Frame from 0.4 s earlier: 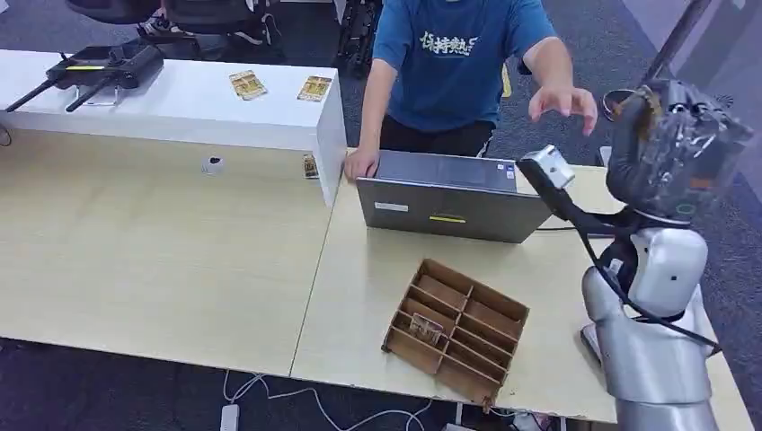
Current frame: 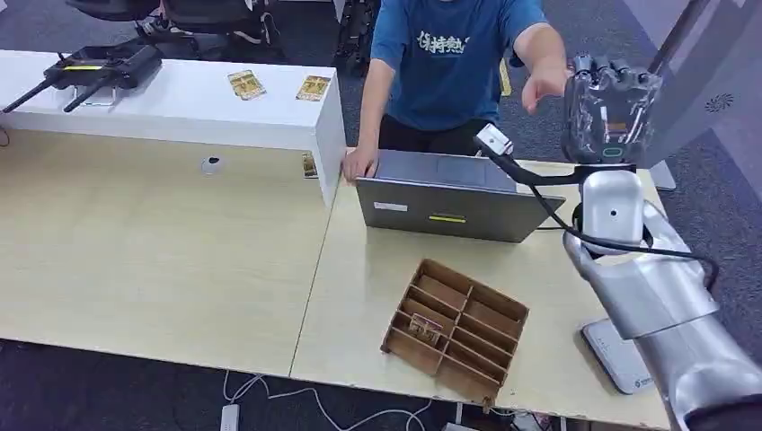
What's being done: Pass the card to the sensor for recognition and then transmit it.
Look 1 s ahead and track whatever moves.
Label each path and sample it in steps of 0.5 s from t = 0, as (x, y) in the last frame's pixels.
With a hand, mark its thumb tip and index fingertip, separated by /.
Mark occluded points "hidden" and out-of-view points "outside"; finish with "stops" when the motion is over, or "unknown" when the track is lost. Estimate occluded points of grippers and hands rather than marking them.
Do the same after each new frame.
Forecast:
five-fingered robot hand: (580, 87)/(583, 69) (585, 101)/(585, 85) (595, 96)/(597, 51)
human hand on the right: (530, 112)/(569, 106) (531, 120)/(574, 112) (464, 57)/(473, 68)

